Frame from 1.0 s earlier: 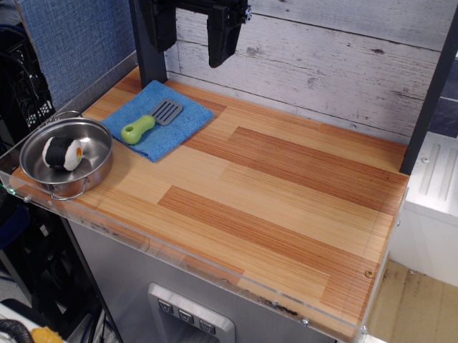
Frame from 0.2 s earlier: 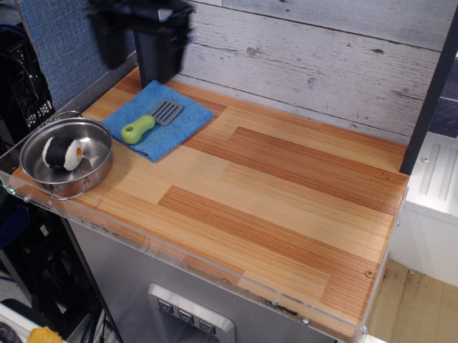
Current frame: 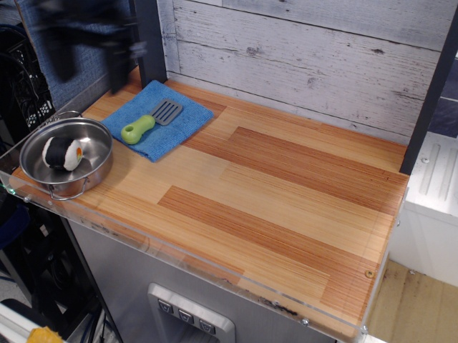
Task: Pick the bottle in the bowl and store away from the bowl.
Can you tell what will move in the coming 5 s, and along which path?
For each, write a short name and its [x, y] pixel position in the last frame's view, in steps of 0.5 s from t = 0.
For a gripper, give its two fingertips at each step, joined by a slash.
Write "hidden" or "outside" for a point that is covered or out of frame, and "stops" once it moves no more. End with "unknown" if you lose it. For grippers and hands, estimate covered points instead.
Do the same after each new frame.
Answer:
toy sushi roll: [62, 154] [62, 154] [62, 154] [66, 157] [77, 161] [82, 131] [99, 83] [205, 97] [311, 124] [338, 151] [381, 179]
steel pot with handles: [67, 157] [67, 157] [67, 157] [69, 158] [80, 165] stops
black robot gripper: [65, 79]/[117, 93] [34, 134]/[77, 145] [35, 146]/[76, 156] [46, 153]/[86, 164] [56, 172]/[95, 184] [67, 143]/[101, 155] [86, 98]/[124, 108] [188, 109]/[224, 124] [289, 136]/[323, 152] [283, 136]/[328, 151] [273, 119]/[333, 134]

